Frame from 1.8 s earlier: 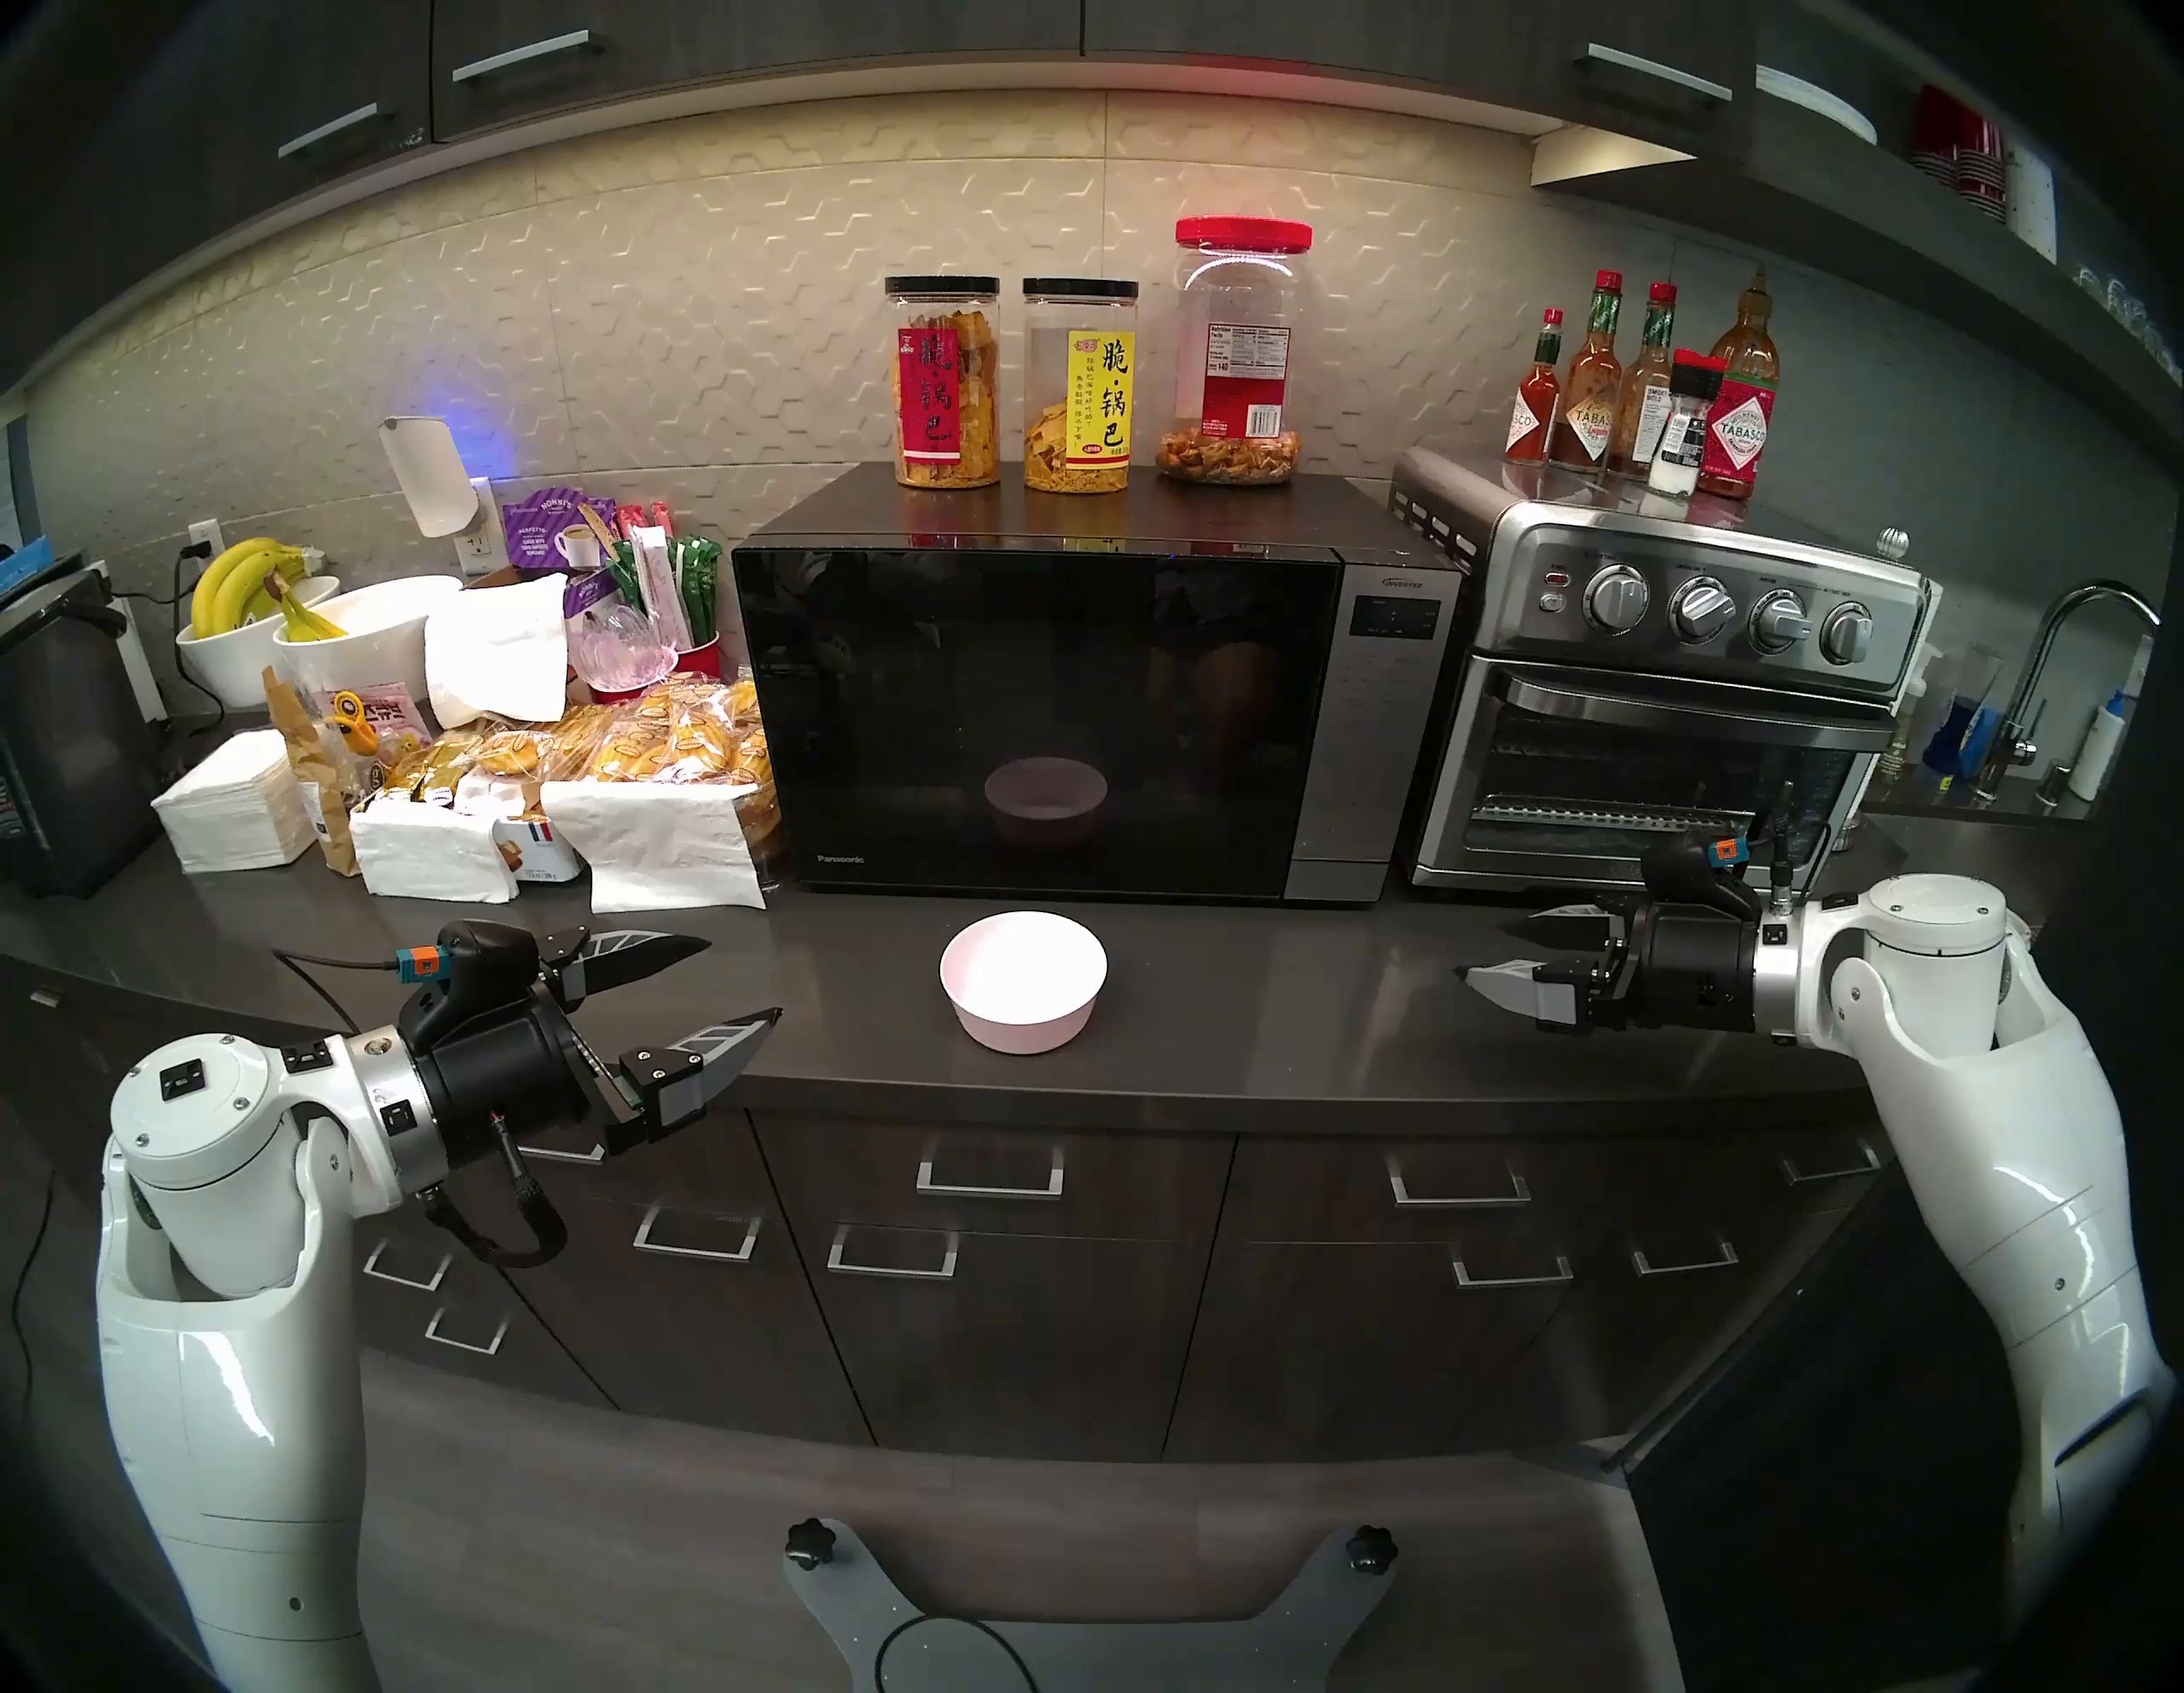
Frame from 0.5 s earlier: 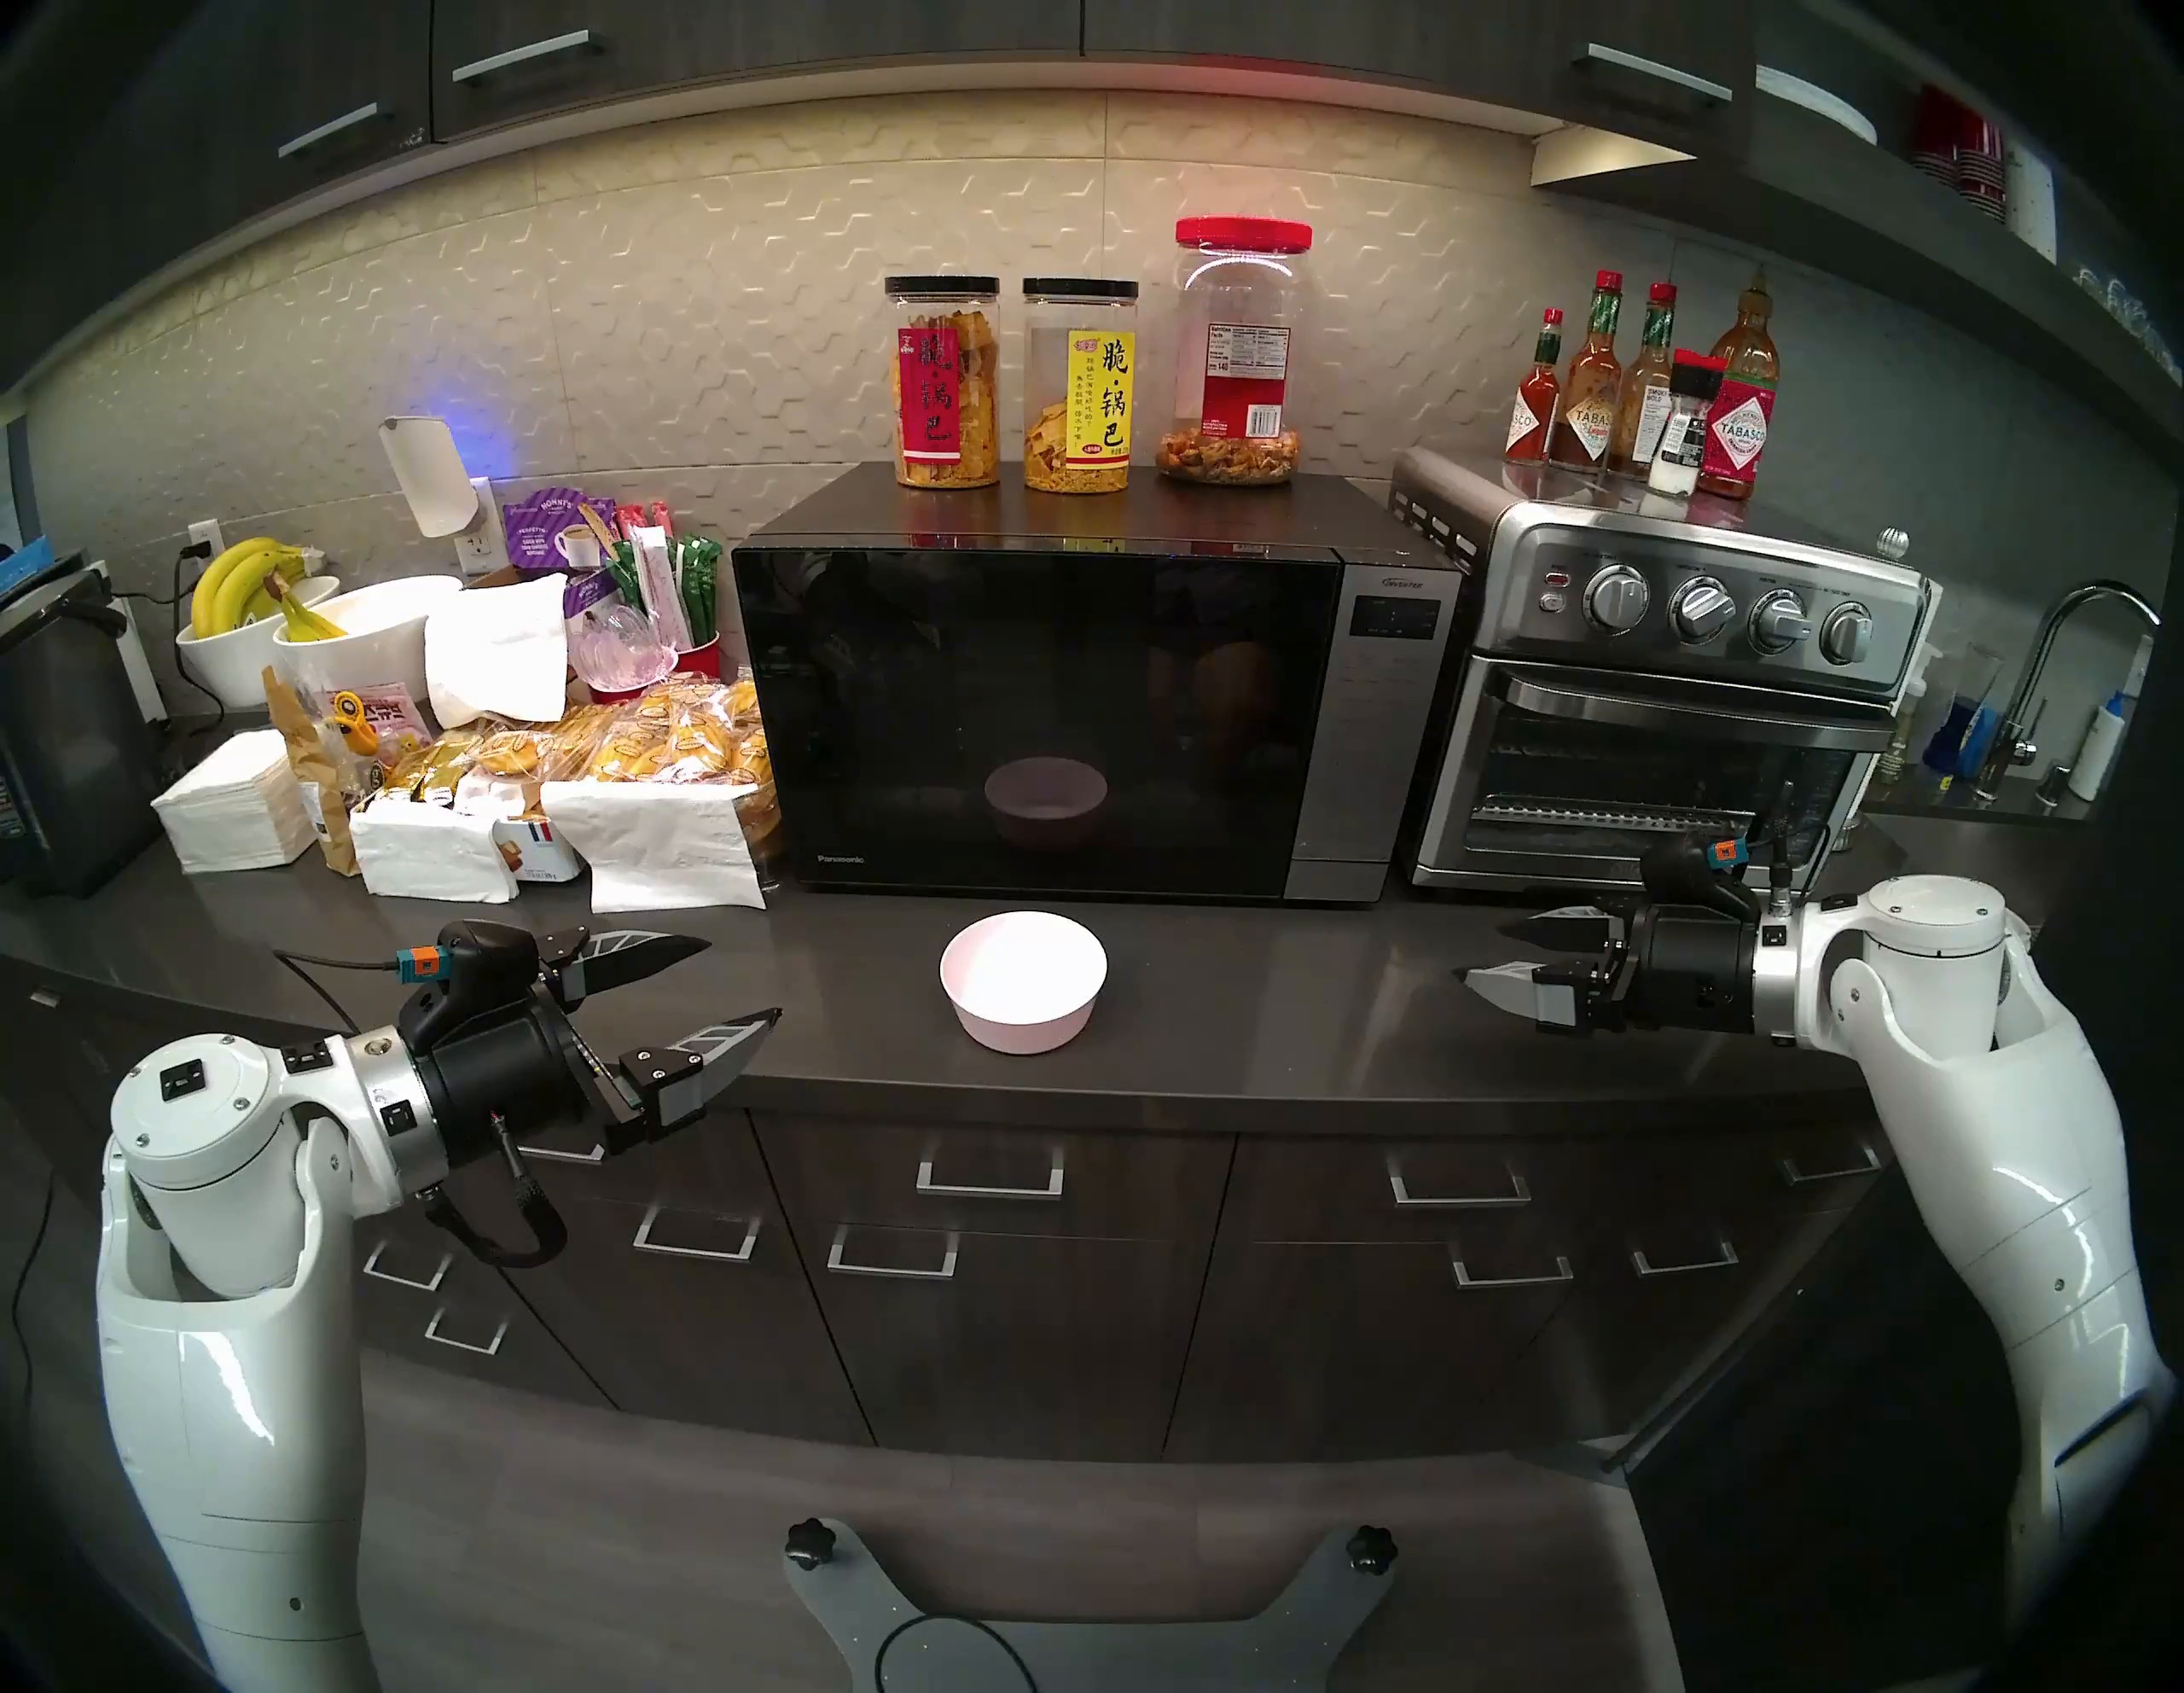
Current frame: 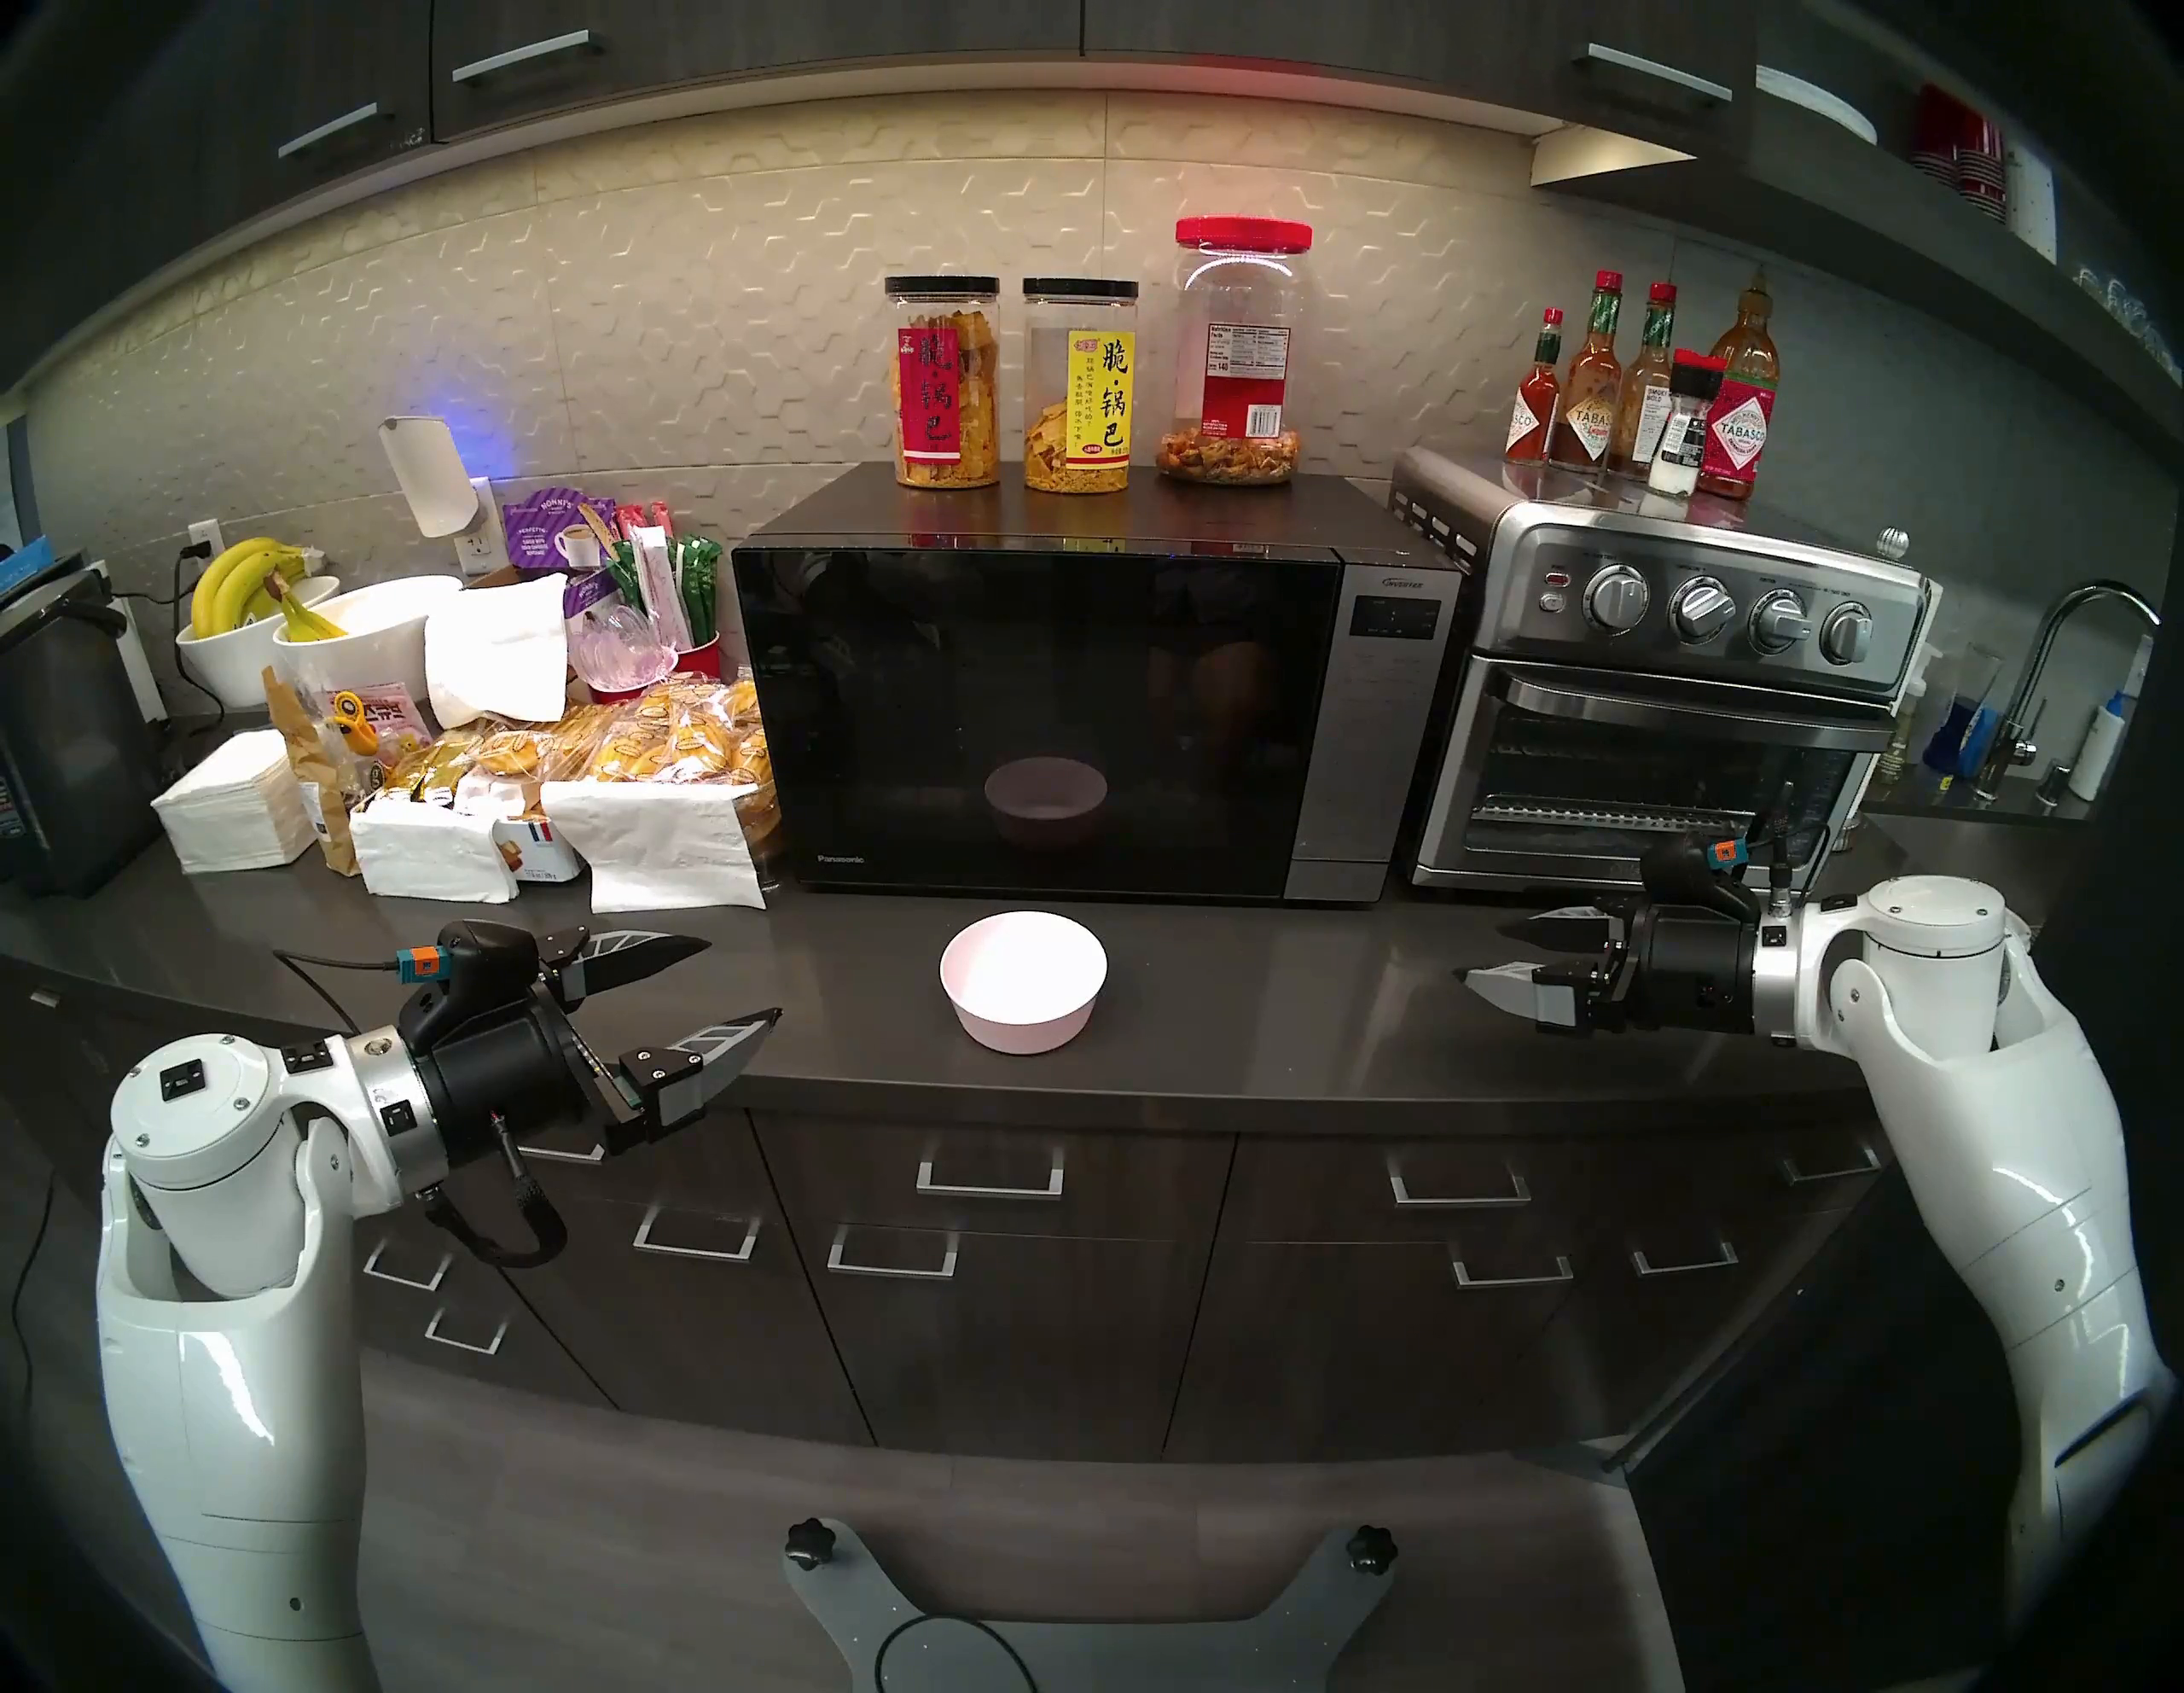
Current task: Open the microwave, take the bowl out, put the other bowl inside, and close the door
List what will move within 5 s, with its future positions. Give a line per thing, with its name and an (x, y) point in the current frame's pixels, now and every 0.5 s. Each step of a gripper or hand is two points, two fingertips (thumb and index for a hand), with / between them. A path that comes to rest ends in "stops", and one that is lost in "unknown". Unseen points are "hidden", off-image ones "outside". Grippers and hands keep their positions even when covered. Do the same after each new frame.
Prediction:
right gripper: (1454, 976)/(1498, 925) (1443, 1003)/(1484, 952) (1383, 1045)/(1426, 984) (1310, 1047)/(1359, 983) (1230, 1023)/(1285, 961) (1158, 1005)/(1219, 942) (1099, 990)/(1166, 927) (1076, 969)/(1147, 917) (1056, 952)/(1130, 912) (1039, 955)/(1115, 922) (1026, 960)/(1103, 931)

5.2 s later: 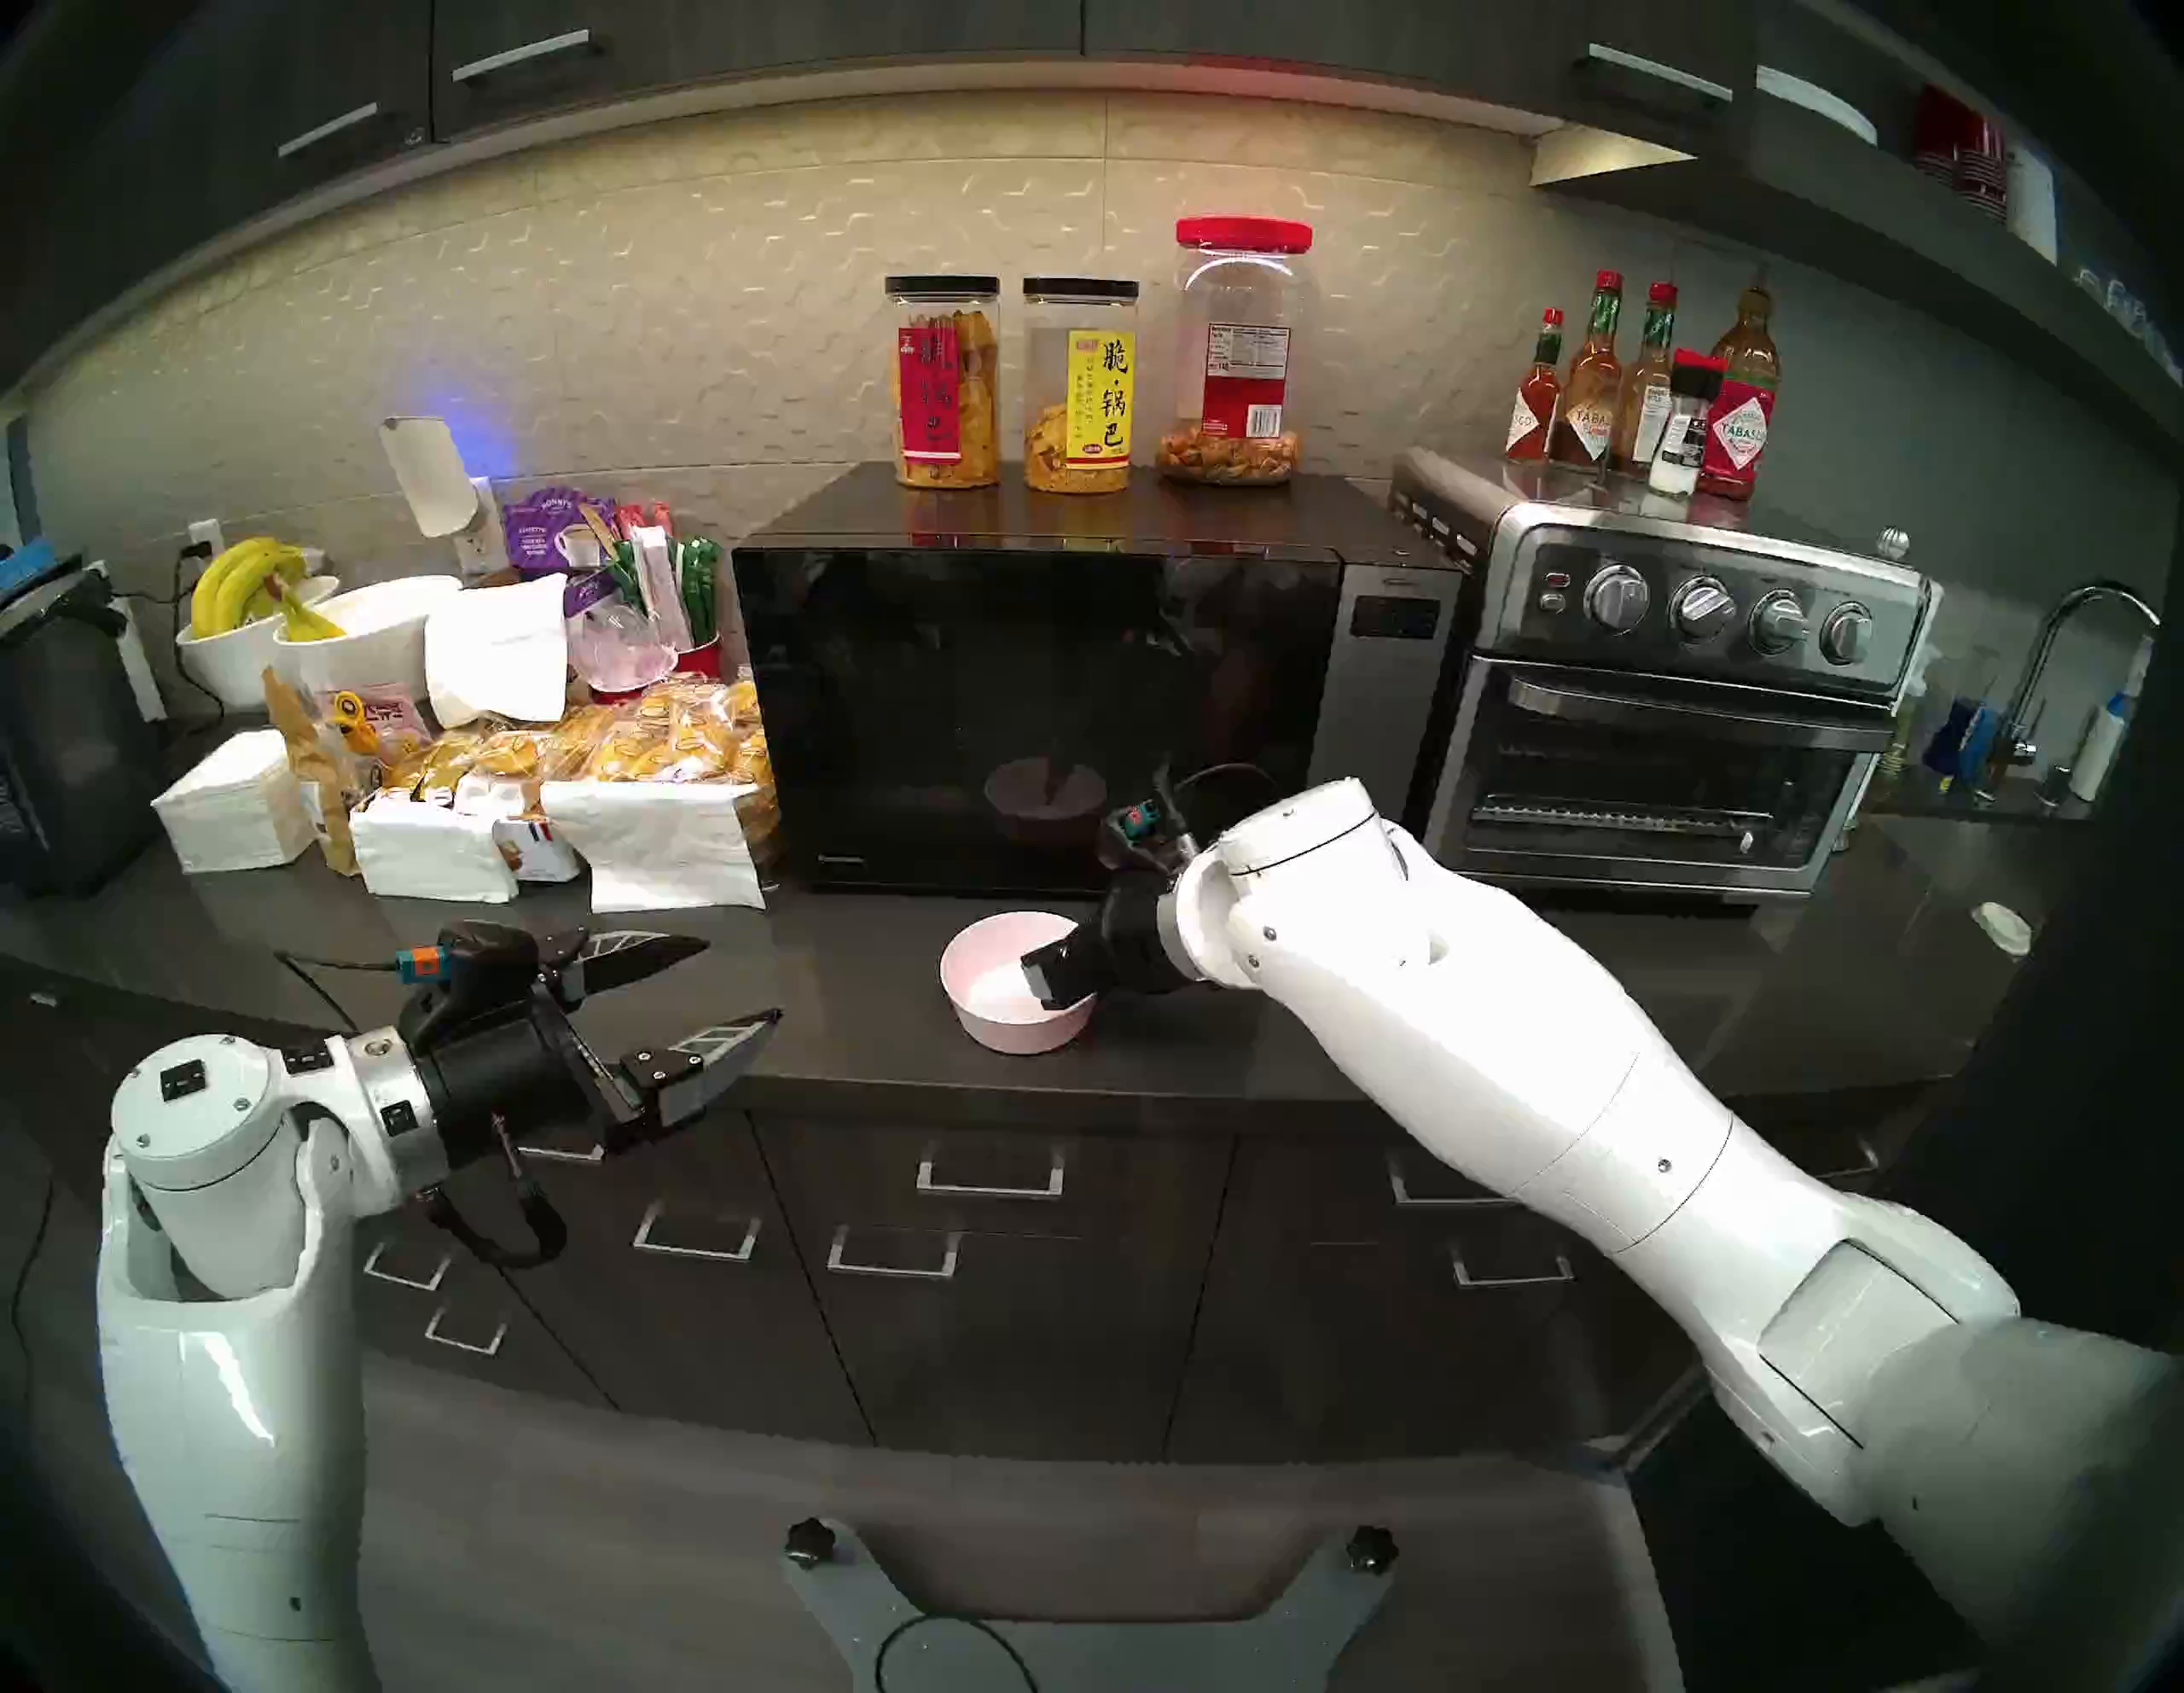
pink bowl: (1024, 980) (1027, 982) (1039, 990) (1060, 988) (1141, 976) (1223, 965) (1293, 969) (1372, 956) (1433, 935) (1476, 938) (1499, 942)
right gripper: (1020, 962)/(1099, 935) (1035, 978)/(1096, 956) (1056, 996)/(1072, 986) (1078, 990)/(1092, 980) (1162, 976)/(1176, 968) (1246, 962)/(1260, 955) (1321, 952)/(1334, 946) (1396, 946)/(1409, 939) (1457, 922)/(1471, 915) (1500, 924)/(1513, 918) (1507, 933)/(1533, 922)

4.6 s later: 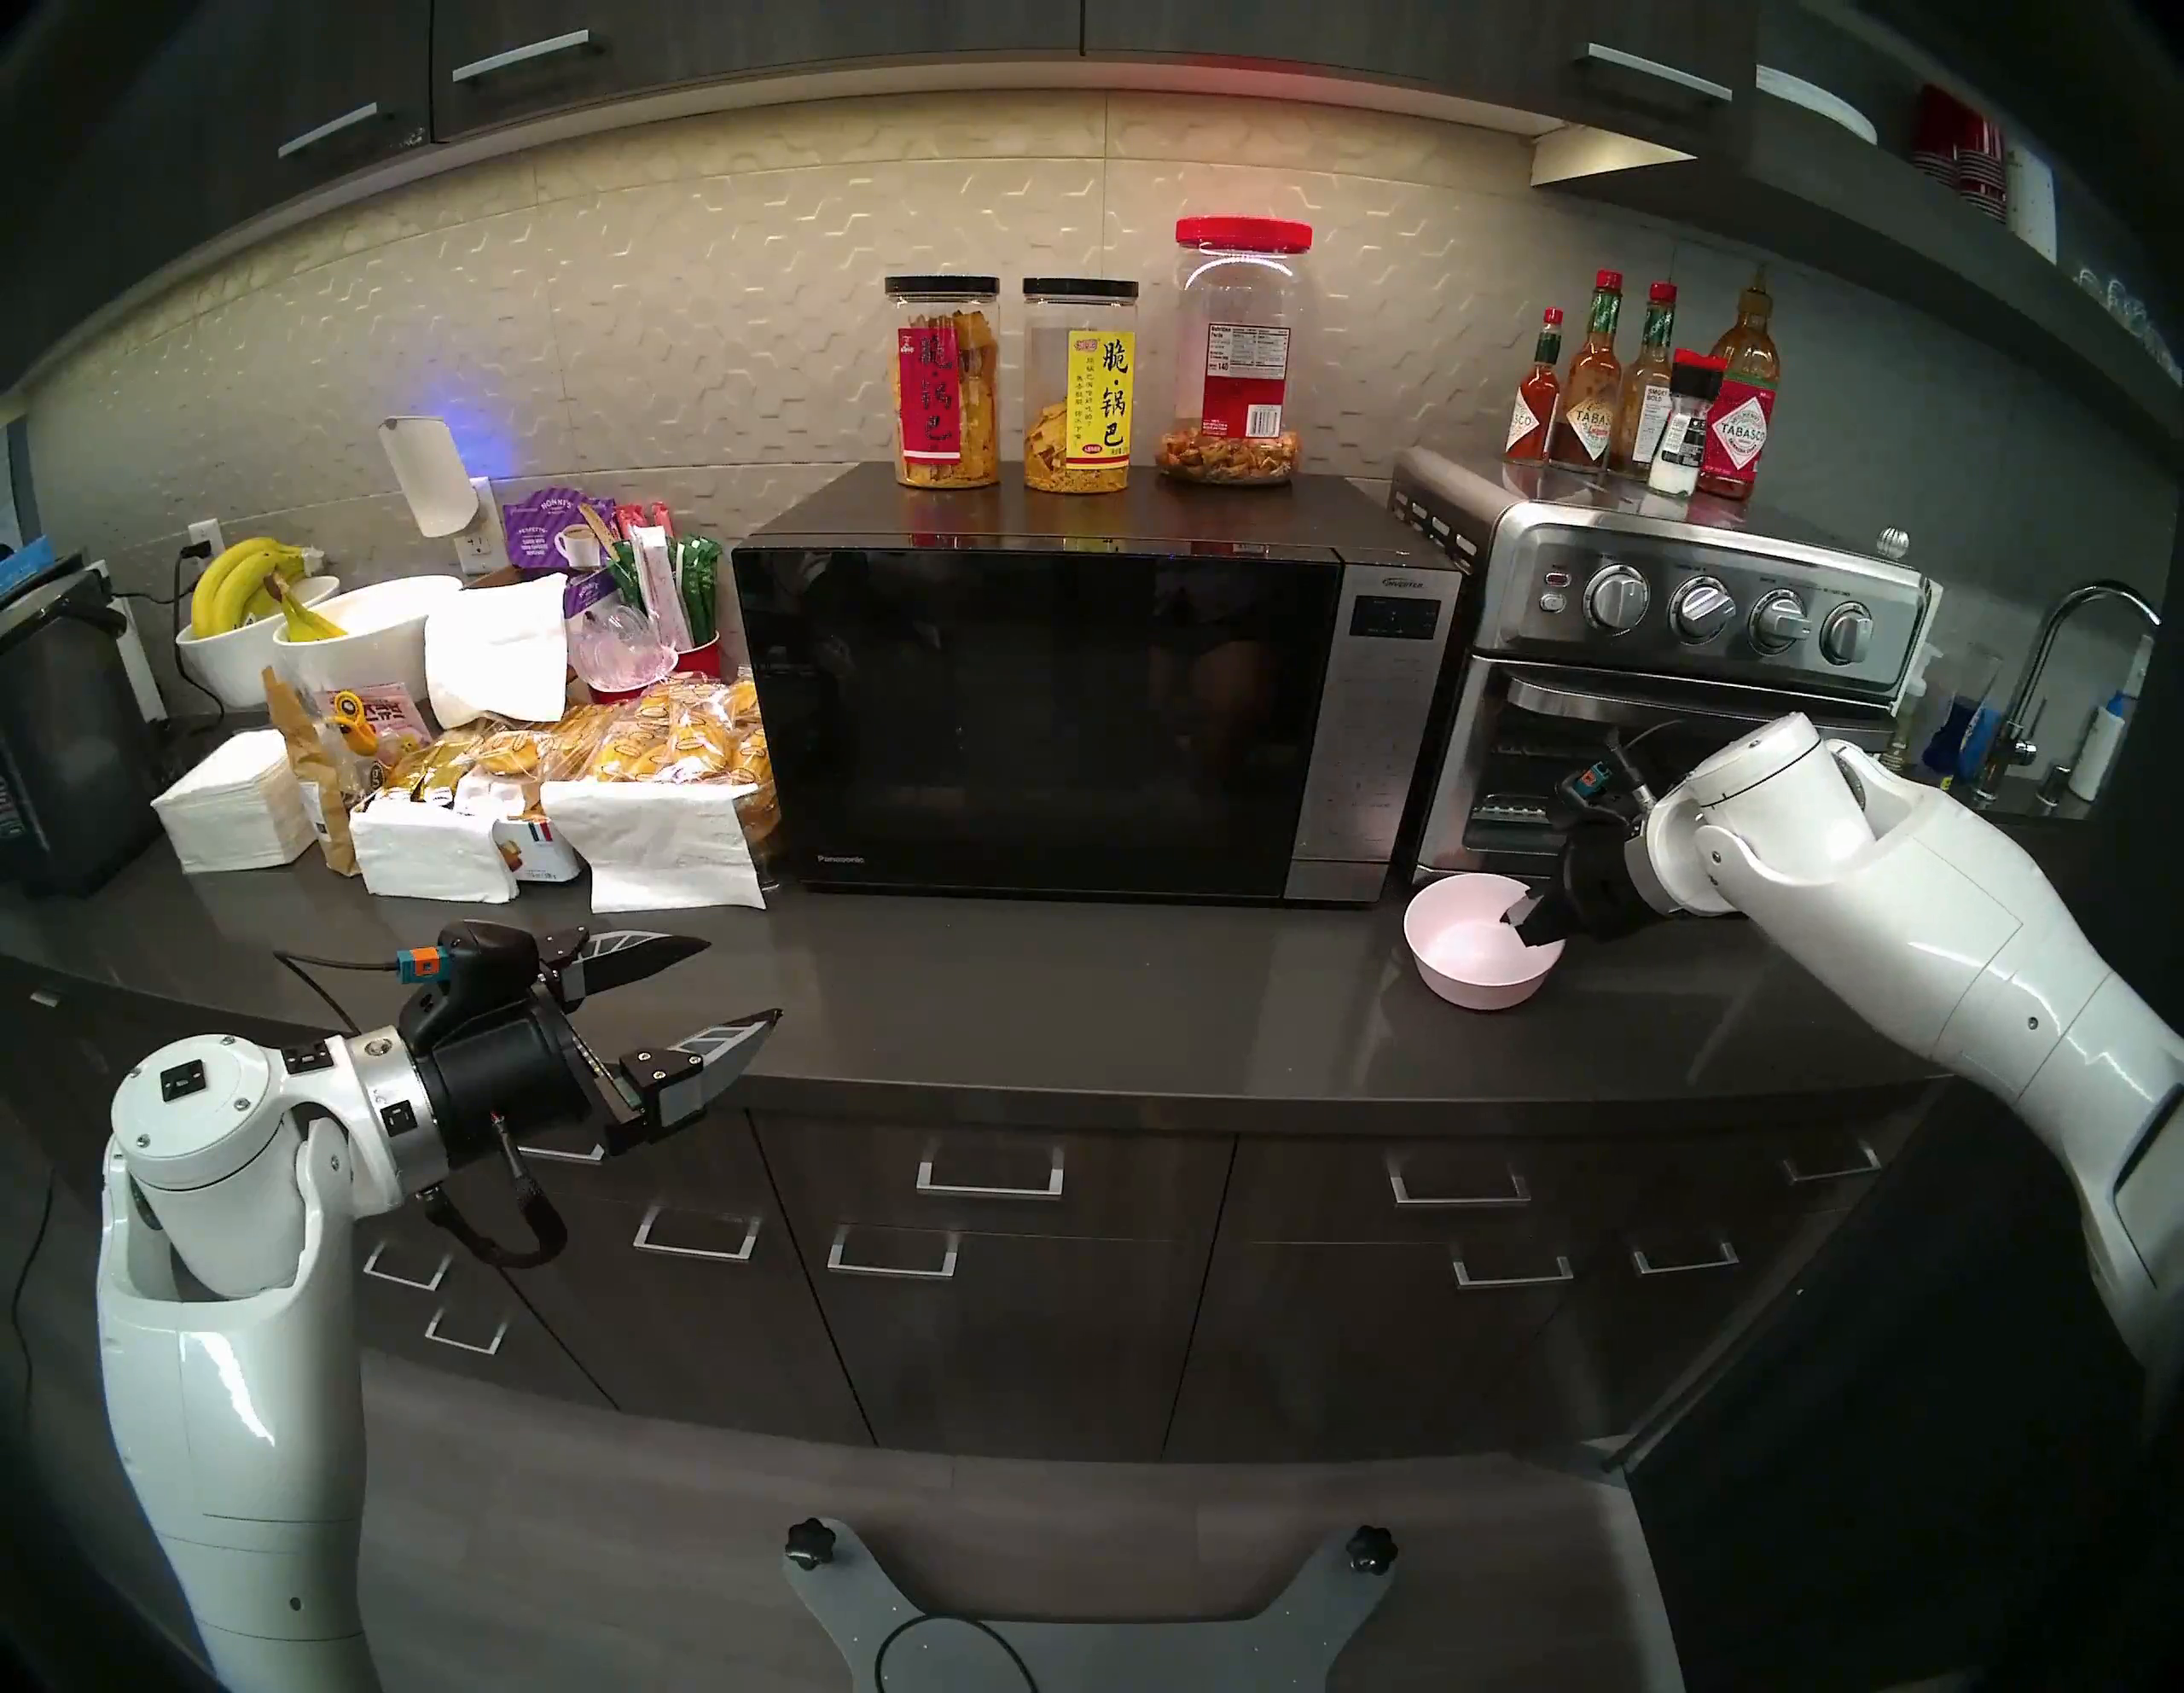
stack of blue patterned dishes: hidden hidden hidden hidden hidden hidden (2006, 167) (1966, 134) (1925, 118) stops
right gripper: (1508, 925)/(1522, 918) (1507, 935)/(1536, 923) (1505, 944)/(1551, 928) (1522, 915)/(1573, 898) (1539, 887)/(1580, 874) (1502, 910)/(1520, 902) (1467, 912)/(1478, 905) (1431, 914)/(1441, 907) (1396, 915)/(1406, 908) (1367, 912)/(1377, 905) (1349, 907)/(1360, 900)
human hand: outside outside outside outside outside outside (2030, 225)/(2044, 181) (2003, 171)/(1992, 124) (1939, 124)/(1938, 87) (1914, 116)/(1918, 82) outside

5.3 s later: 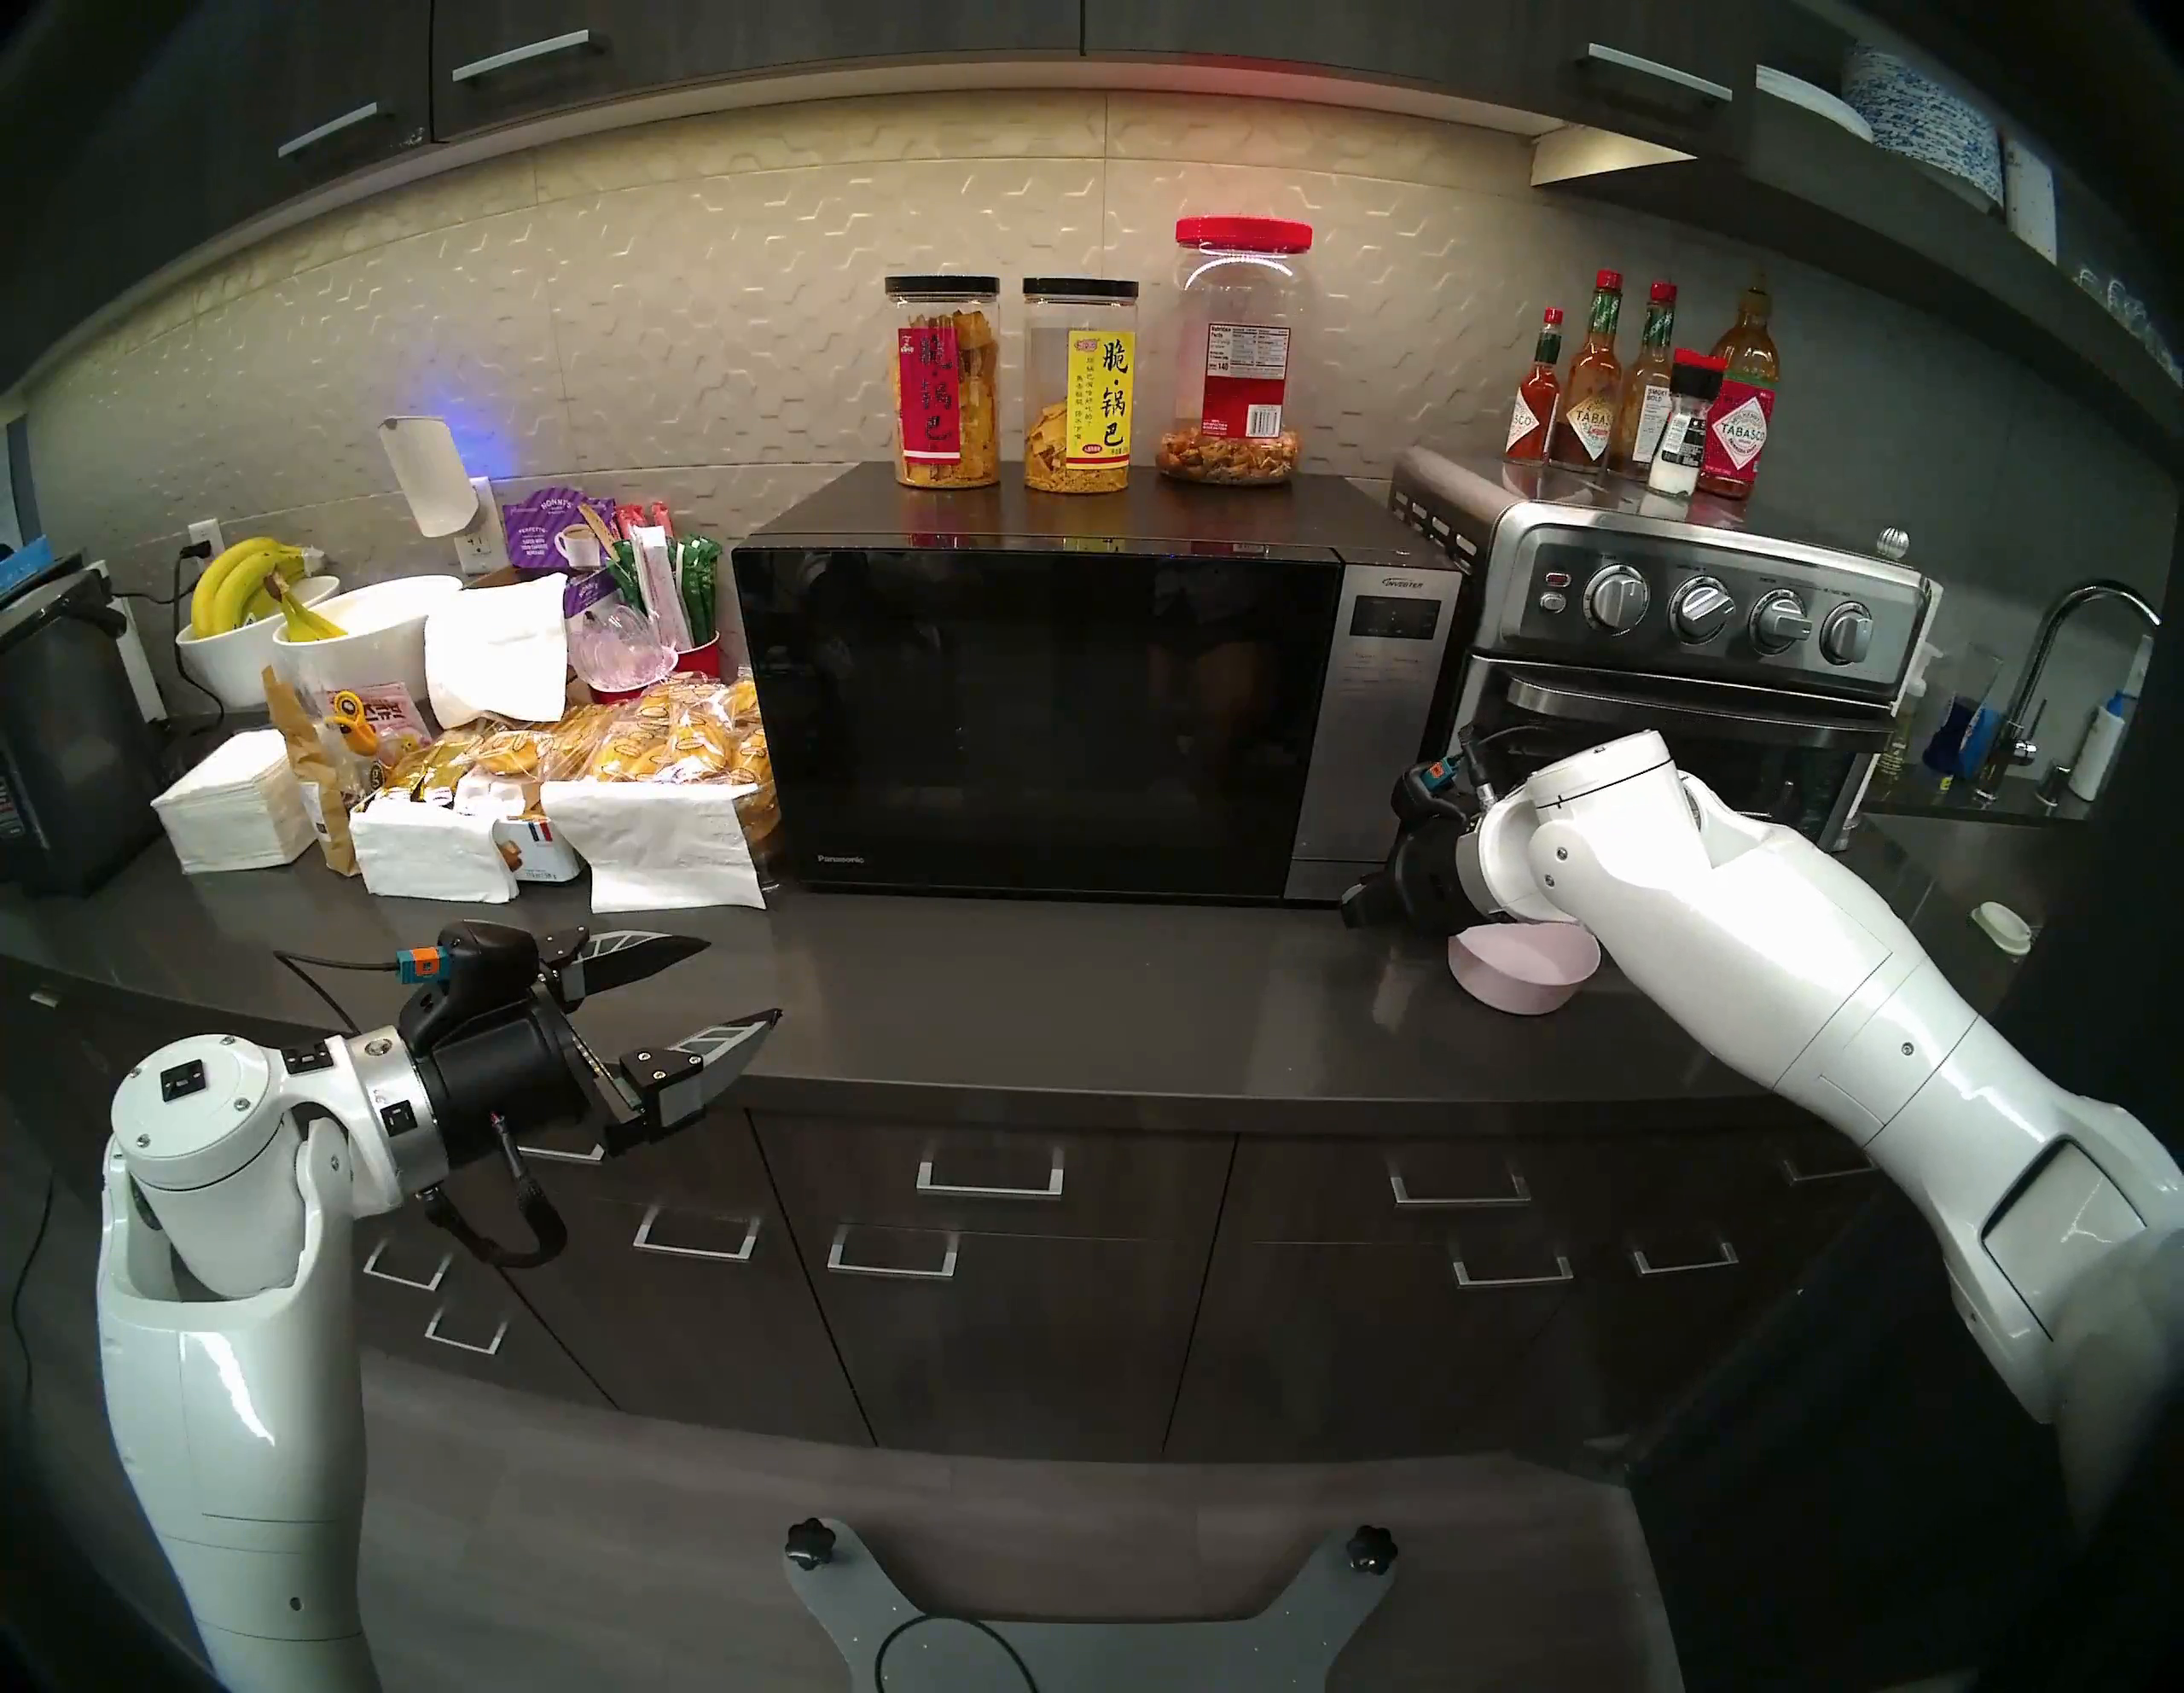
black microwave door: (1037, 724) (1037, 724) (1037, 724) (1037, 724) (1037, 724) (1037, 735) (1037, 759) (1037, 779) stops
right gripper: (1341, 905)/(1351, 898) (1338, 905)/(1348, 898) (1341, 901)/(1351, 894) (1338, 898)/(1348, 891) (1338, 895)/(1348, 888) (1336, 897)/(1347, 890) (1333, 903)/(1344, 896) (1336, 900)/(1346, 893) (1357, 866)/(1367, 860) (1362, 863)/(1372, 856) (1345, 858)/(1355, 852)

